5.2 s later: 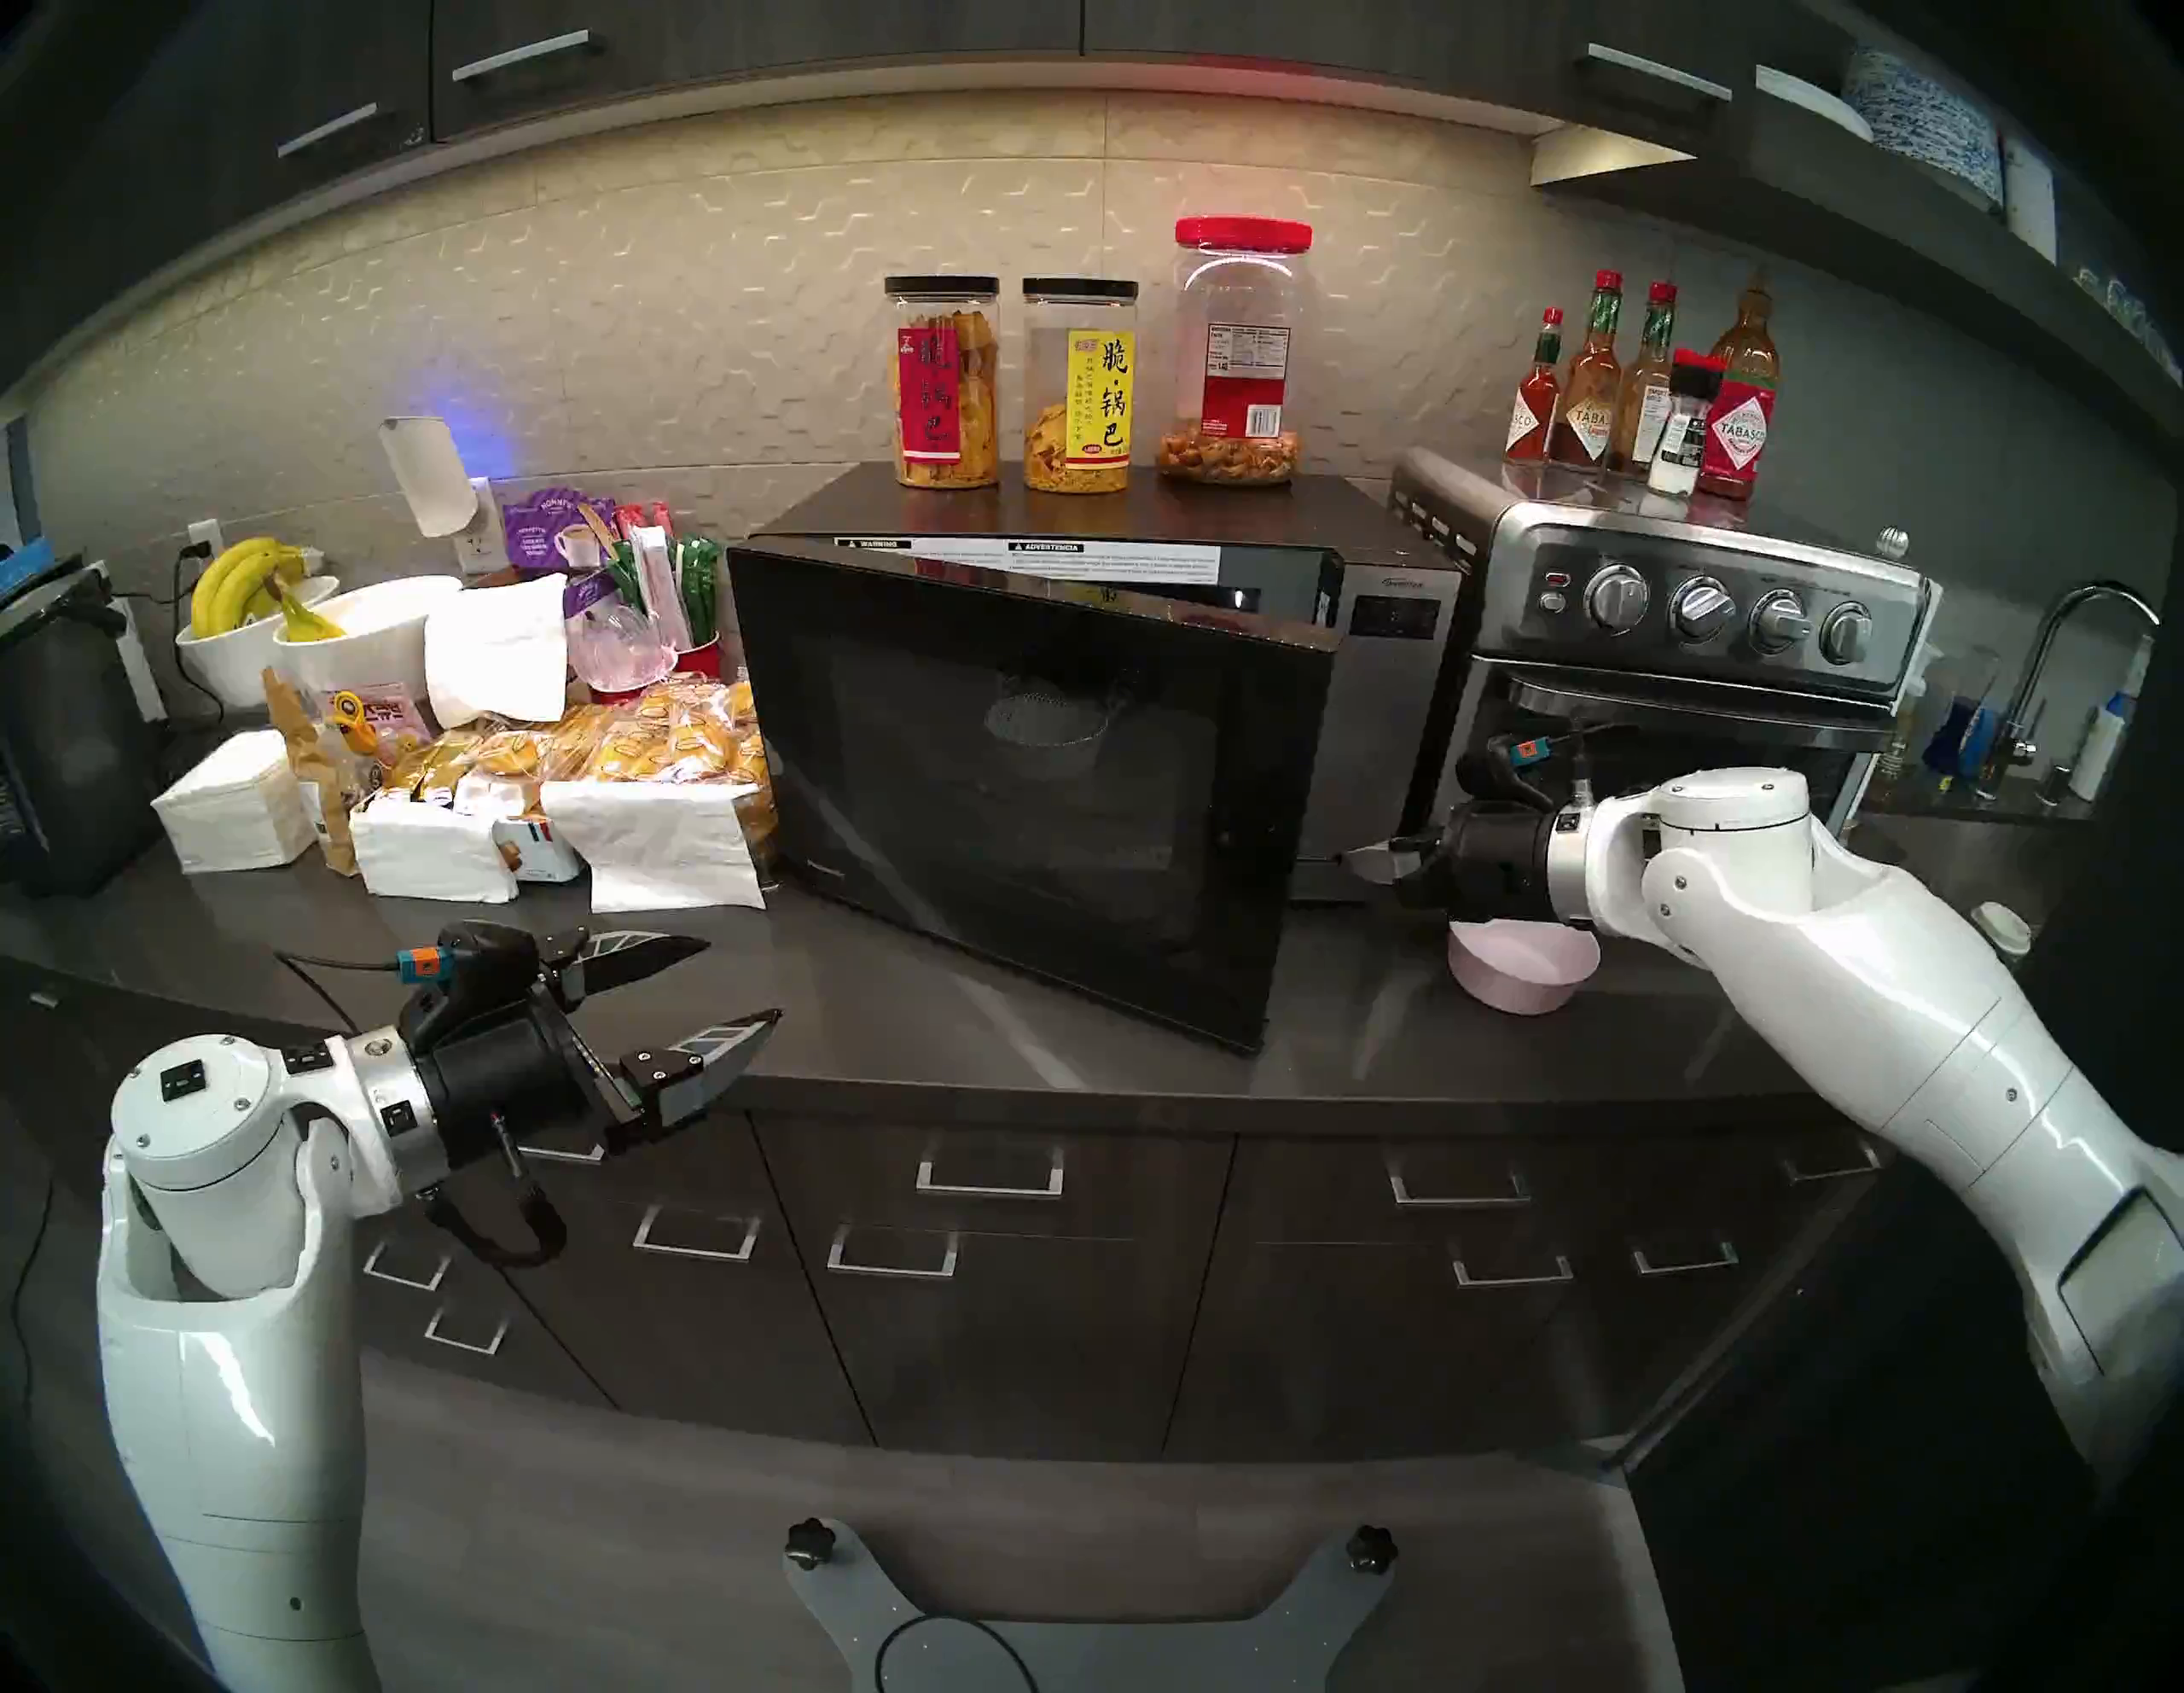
left gripper: (781, 1010)/(710, 942) (781, 1010)/(710, 942) (781, 1010)/(710, 942) (781, 1010)/(710, 942) (781, 1010)/(710, 942) (781, 1010)/(710, 942) (781, 1010)/(710, 942) (778, 1012)/(706, 944) (746, 1051)/(680, 970) (676, 1085)/(612, 993) (637, 1092)/(573, 999)
right gripper: (1338, 857)/(1348, 850) (1310, 864)/(1321, 857) (1297, 857)/(1307, 850) (1281, 867)/(1291, 858) (1266, 877)/(1276, 867) (1255, 883)/(1265, 873) (1247, 888)/(1257, 878) (1242, 891)/(1252, 881) (1242, 893)/(1252, 883) (1240, 898)/(1250, 888) (1226, 930)/(1237, 920)

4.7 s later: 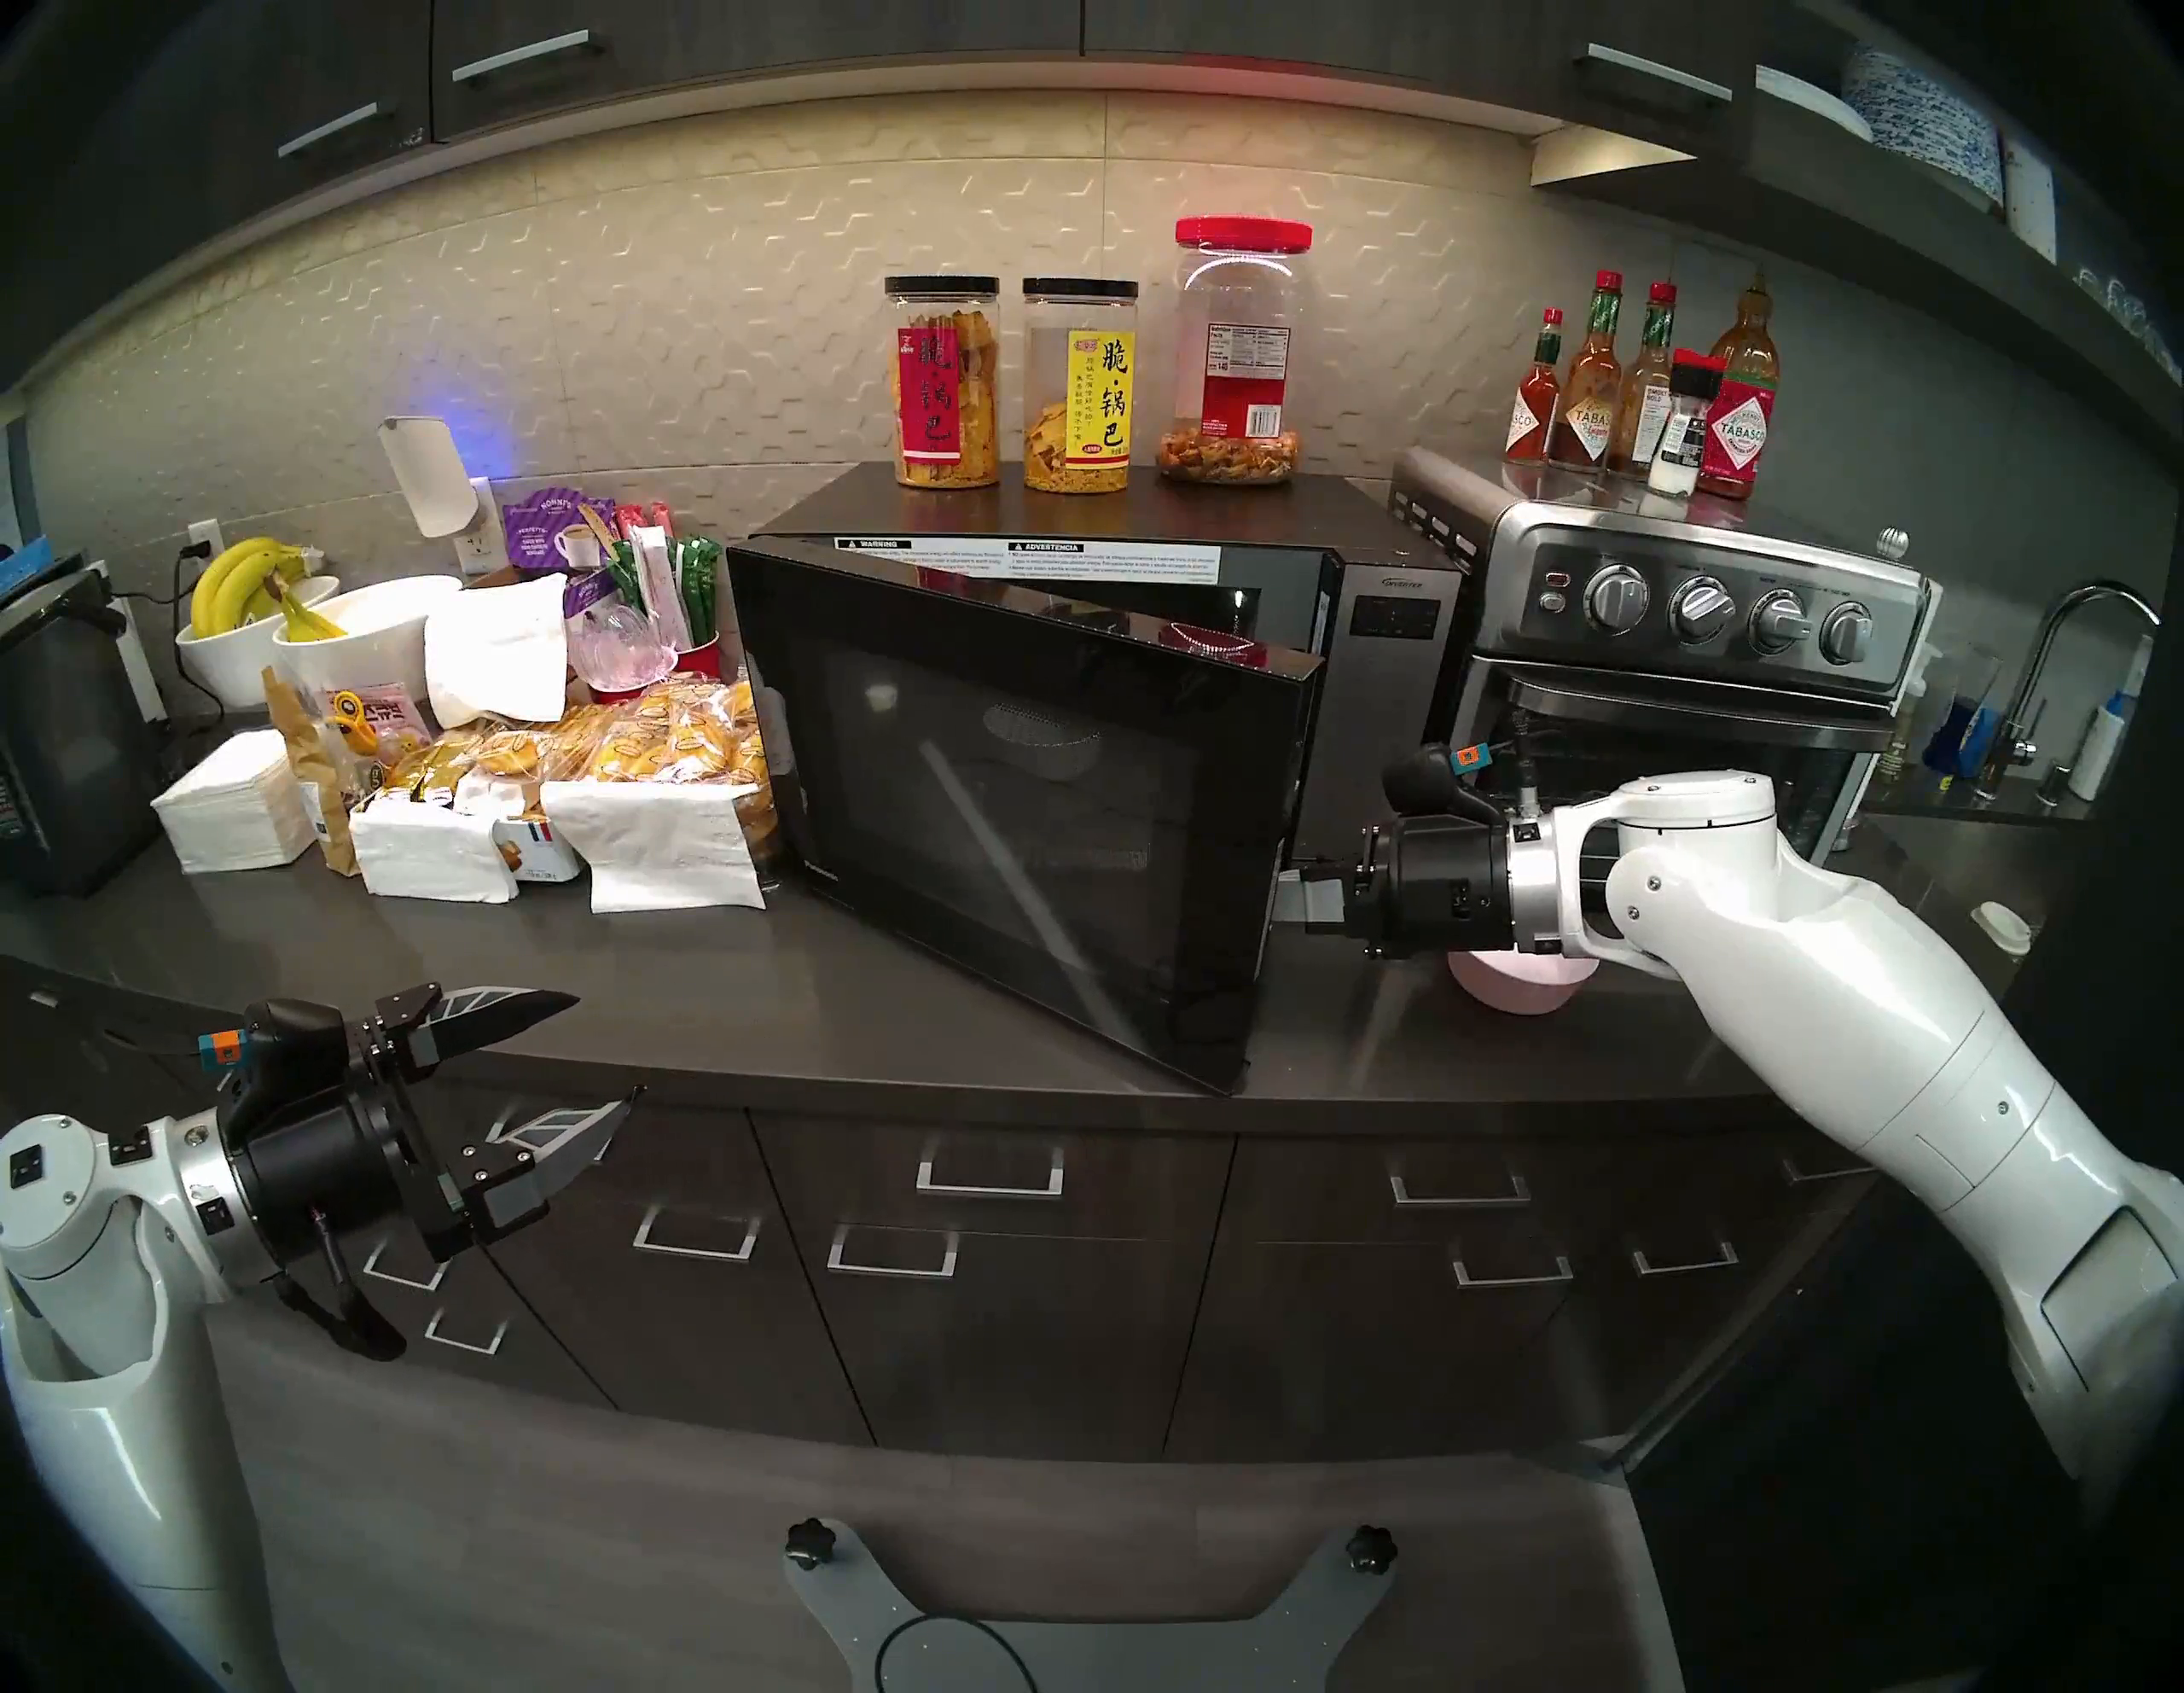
black microwave door: (1024, 799) (1010, 816) (976, 839) (941, 860) (893, 878) (817, 898) (728, 912) (667, 915) (642, 915) stops
right gripper: (1239, 901)/(1249, 891) (1218, 949)/(1228, 939) (1160, 989)/(1168, 977) (1098, 1030)/(1105, 1017) (1023, 1080)/(1030, 1066) (932, 1137)/(939, 1124) (842, 1182)/(849, 1168) (812, 1184)/(819, 1171) (865, 1139)/(872, 1128) (944, 1062)/(986, 1017) (984, 992)/(1054, 929)

